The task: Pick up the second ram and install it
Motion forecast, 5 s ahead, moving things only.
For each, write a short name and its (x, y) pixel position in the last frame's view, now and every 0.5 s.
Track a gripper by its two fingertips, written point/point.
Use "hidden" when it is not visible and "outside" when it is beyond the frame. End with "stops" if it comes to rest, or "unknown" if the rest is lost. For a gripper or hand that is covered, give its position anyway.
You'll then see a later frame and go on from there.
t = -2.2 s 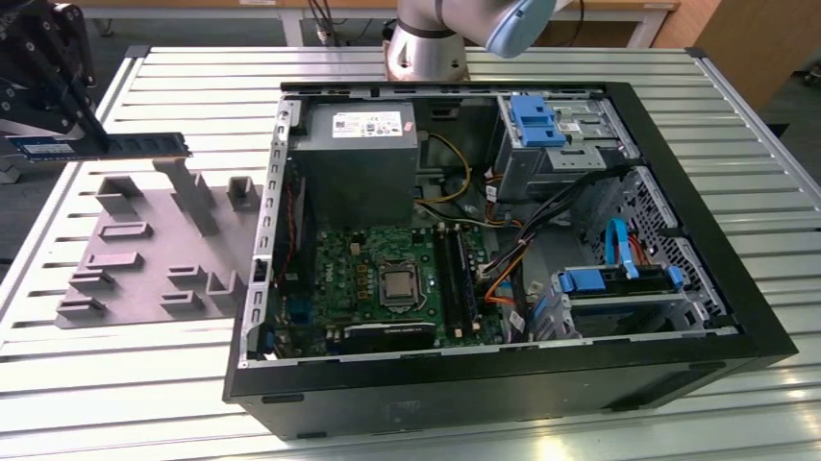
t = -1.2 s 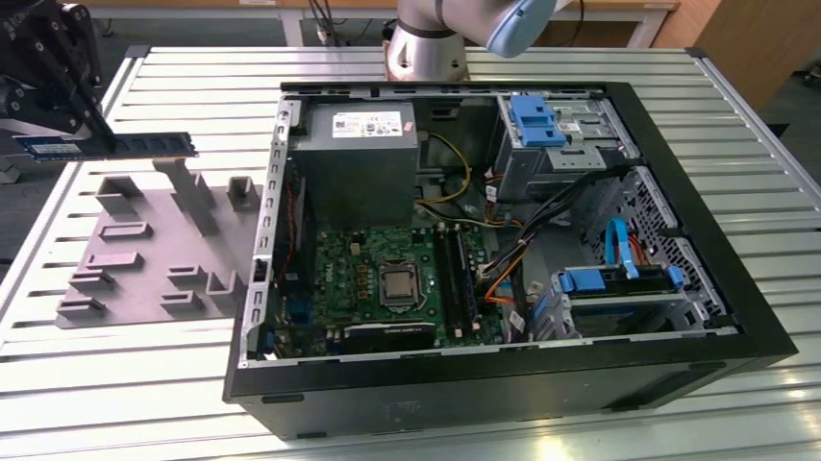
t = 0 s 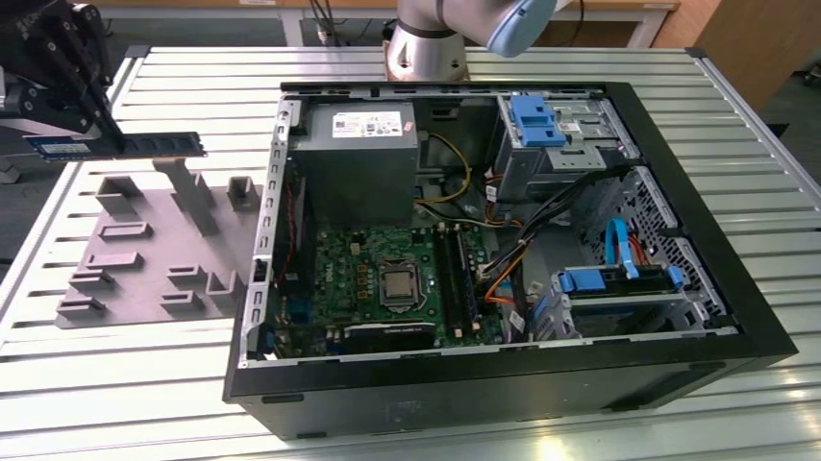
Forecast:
blue RAM stick: (114, 147) (119, 146) (121, 146) (125, 146) (129, 146) (131, 146) (133, 146) (136, 146) (141, 146) (148, 145) (155, 145)
gripper: (116, 154)/(115, 157) (120, 154)/(118, 157) (123, 154)/(122, 157) (127, 154)/(126, 157) (131, 154)/(129, 157) (133, 154)/(131, 157) (133, 154)/(132, 157) (135, 154)/(134, 157) (143, 153)/(141, 156) (149, 153)/(148, 156) (156, 153)/(155, 156)

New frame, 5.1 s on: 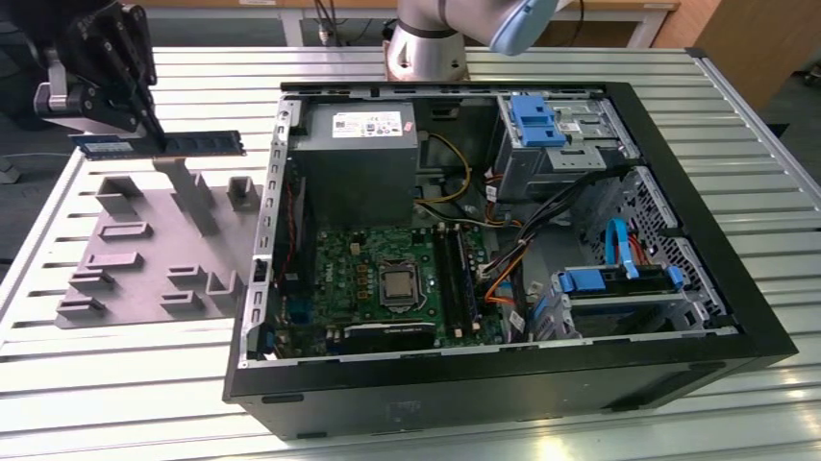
blue RAM stick: (156, 145) (163, 145) (169, 145) (175, 145) (181, 145) (187, 145) (192, 145) (197, 145) (203, 144) (207, 143) (211, 143)
gripper: (157, 153)/(156, 156) (164, 153)/(163, 156) (171, 152)/(170, 156) (176, 152)/(175, 155) (182, 152)/(181, 155) (187, 152)/(186, 155) (192, 152)/(191, 155) (197, 152)/(196, 155) (202, 152)/(201, 155) (206, 151)/(205, 155) (211, 151)/(210, 154)

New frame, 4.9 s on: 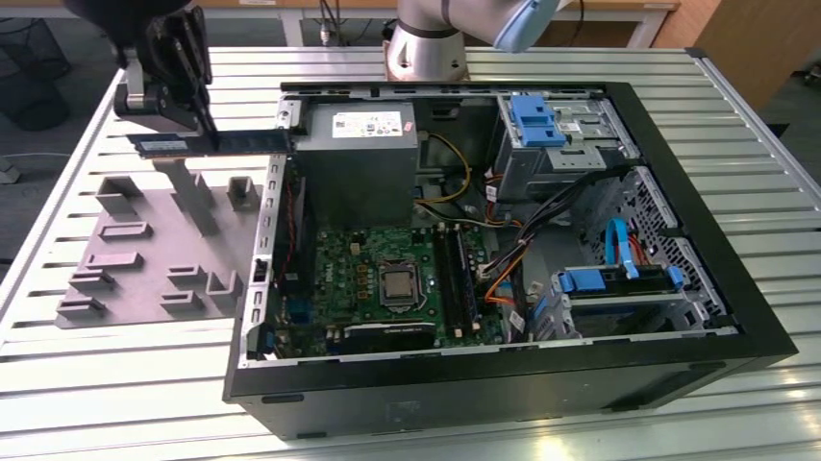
blue RAM stick: (210, 143) (215, 143) (220, 143) (224, 143) (228, 143) (232, 142) (236, 142) (239, 142) (242, 142) (246, 142) (250, 142)
gripper: (210, 151)/(209, 154) (214, 151)/(213, 154) (218, 151)/(218, 154) (223, 151)/(222, 154) (227, 151)/(226, 154) (231, 151)/(230, 154) (234, 151)/(233, 154) (237, 151)/(237, 154) (241, 150)/(240, 154) (244, 150)/(244, 153) (248, 150)/(247, 153)

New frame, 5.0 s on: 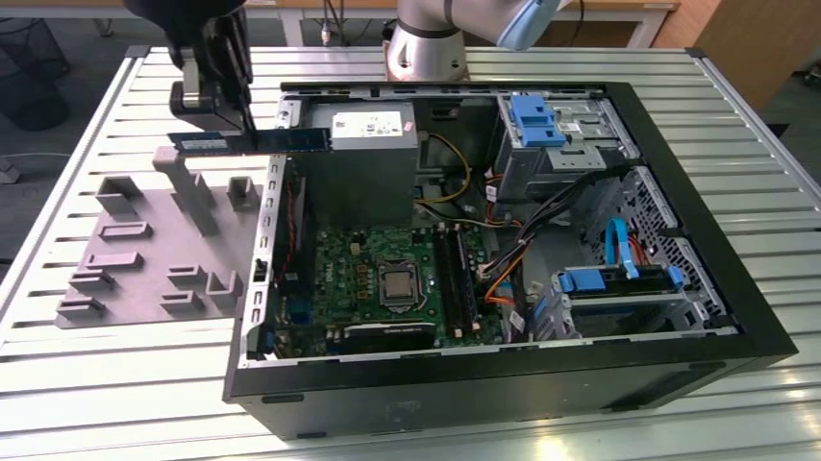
blue RAM stick: (250, 142) (253, 142) (258, 142) (262, 142) (266, 142) (269, 142) (273, 141) (277, 141) (281, 141) (284, 141) (289, 141)
gripper: (248, 150)/(247, 153) (251, 150)/(251, 153) (256, 150)/(255, 153) (260, 150)/(259, 153) (264, 150)/(263, 153) (267, 150)/(266, 153) (270, 150)/(270, 153) (274, 149)/(273, 152) (277, 149)/(277, 152) (282, 149)/(281, 152) (286, 149)/(286, 152)

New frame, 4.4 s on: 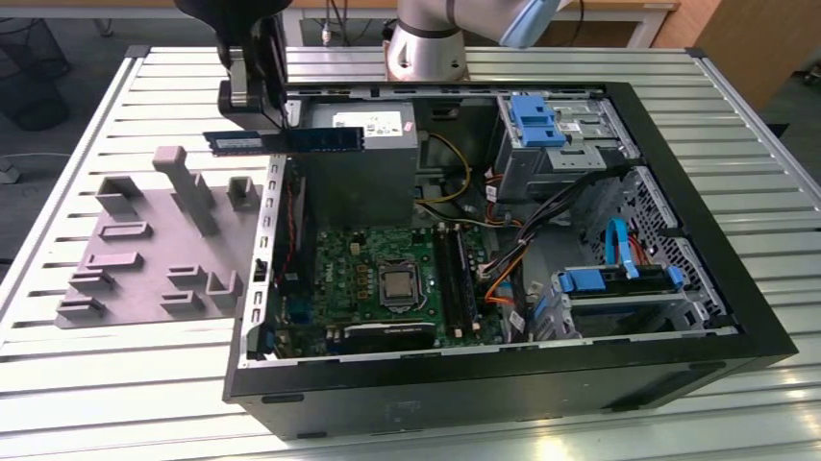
blue RAM stick: (283, 141) (288, 141) (293, 141) (298, 141) (303, 141) (308, 141) (313, 141) (318, 140) (322, 140) (327, 140) (332, 140)
gripper: (281, 149)/(281, 152) (286, 149)/(285, 152) (290, 149)/(290, 152) (294, 149)/(294, 152) (300, 149)/(299, 152) (305, 149)/(305, 152) (309, 148)/(309, 151) (314, 148)/(314, 151) (319, 148)/(318, 151) (323, 148)/(323, 151) (328, 148)/(328, 151)

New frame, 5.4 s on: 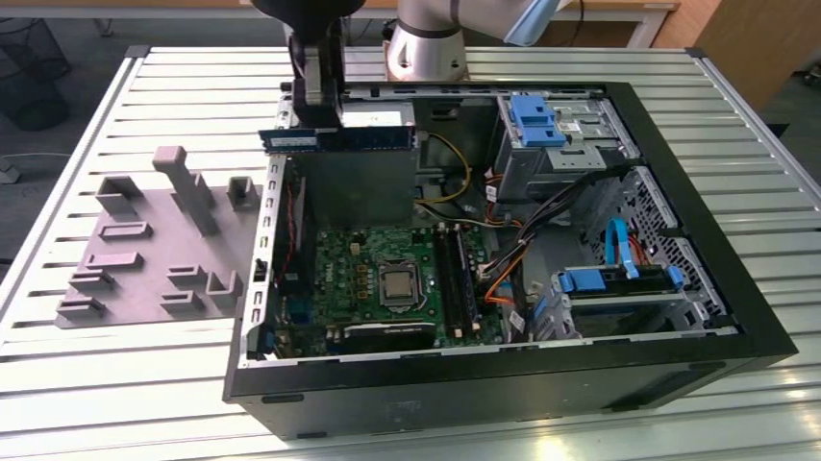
blue RAM stick: (336, 140) (343, 140) (351, 140) (359, 139) (367, 139) (376, 138) (387, 138) (398, 138) (411, 138) (432, 138) (454, 137)
gripper: (332, 148)/(332, 151) (338, 148)/(338, 151) (347, 147)/(347, 150) (354, 147)/(354, 150) (363, 147)/(363, 150) (369, 147)/(369, 150) (379, 146)/(379, 149) (391, 146)/(391, 149) (404, 146)/(404, 149) (426, 145)/(426, 148) (447, 144)/(447, 147)

